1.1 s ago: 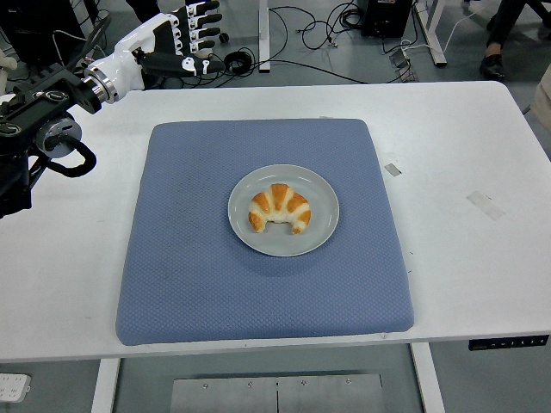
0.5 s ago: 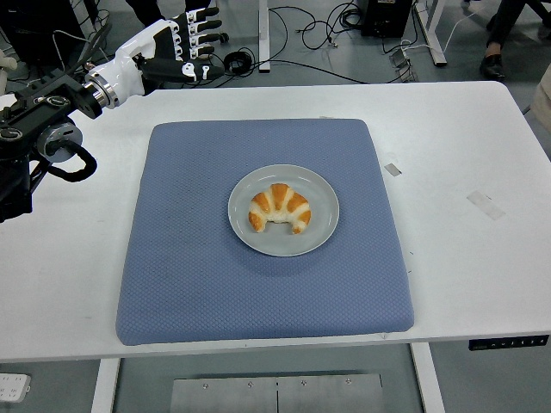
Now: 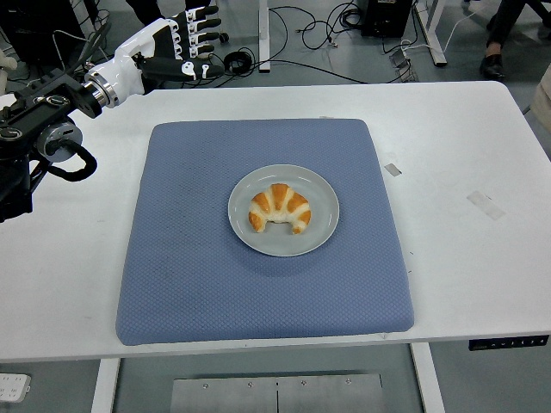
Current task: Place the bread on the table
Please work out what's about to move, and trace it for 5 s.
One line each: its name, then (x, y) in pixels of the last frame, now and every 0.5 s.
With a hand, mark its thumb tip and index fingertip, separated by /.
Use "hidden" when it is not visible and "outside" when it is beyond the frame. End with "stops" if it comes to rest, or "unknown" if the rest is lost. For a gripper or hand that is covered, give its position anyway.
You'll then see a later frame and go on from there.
white and black robot hand: (220, 71)/(217, 9) (220, 72)/(217, 10) (222, 68)/(218, 7) (235, 57)/(234, 2) (269, 76)/(286, 10) (269, 108)/(306, 43) (269, 147)/(317, 93) (282, 187)/(333, 141) (265, 202)/(315, 160) (264, 221)/(312, 180) (269, 226)/(310, 188)

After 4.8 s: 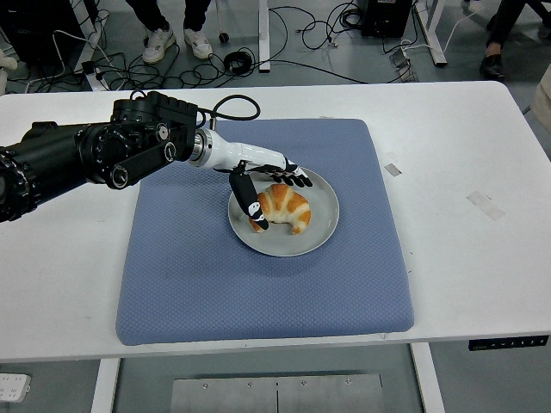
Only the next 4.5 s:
croissant bread: (280, 207) (280, 207) (277, 212) (276, 205) (251, 169) (206, 156) (187, 168) (185, 178) stops
pale green plate: (283, 210) (283, 210) (283, 212) (279, 220) stops
white and black robot hand: (266, 228)/(311, 185) (273, 224)/(310, 192) (277, 221)/(306, 200) (280, 210)/(304, 194) (255, 172)/(278, 155) (209, 159)/(229, 139) (191, 171)/(209, 151) (188, 180)/(206, 160) (187, 182)/(209, 152) (200, 150)/(217, 98)

